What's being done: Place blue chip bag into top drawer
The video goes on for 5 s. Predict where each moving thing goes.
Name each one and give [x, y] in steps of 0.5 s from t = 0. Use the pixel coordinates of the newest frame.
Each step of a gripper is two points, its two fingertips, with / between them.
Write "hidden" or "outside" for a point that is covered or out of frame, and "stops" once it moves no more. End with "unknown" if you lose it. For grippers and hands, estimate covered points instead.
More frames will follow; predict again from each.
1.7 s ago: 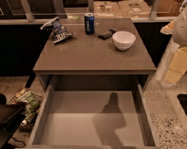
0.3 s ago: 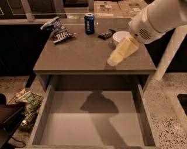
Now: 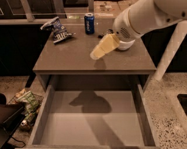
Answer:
robot gripper with yellow fingers: [93, 56]/[97, 52] [80, 52]/[84, 48] [75, 51]/[79, 46] [72, 51]/[76, 46] [64, 54]/[68, 49] [60, 44]/[64, 40] [58, 35]/[62, 31] [55, 31]/[59, 28] [51, 32]/[56, 28] [48, 32]/[53, 28] [47, 33]/[52, 29]

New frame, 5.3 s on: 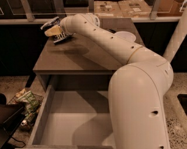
blue chip bag: [58, 31] [57, 31] [56, 31] [54, 31] [53, 31] [52, 31] [52, 31] [53, 27] [57, 17] [62, 21] [67, 24]
robot gripper with yellow fingers: [46, 34]/[51, 29] [45, 36]/[51, 30] [46, 36]/[51, 30] [47, 35]/[51, 30] [49, 34]/[52, 31] [50, 34]/[52, 31] [51, 33]/[52, 31] [52, 29]/[54, 27] [57, 19]/[59, 17] [62, 22]/[64, 20] [67, 26]/[70, 23]

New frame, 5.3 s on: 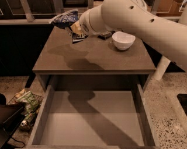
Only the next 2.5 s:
blue chip bag: [71, 26] [74, 41] [78, 57] [78, 81] [79, 94] [78, 99]
robot gripper with yellow fingers: [71, 28]/[74, 24] [75, 44]/[78, 40] [79, 60]/[83, 56] [81, 84]/[84, 79] [81, 97]/[84, 92] [80, 101]/[83, 97]

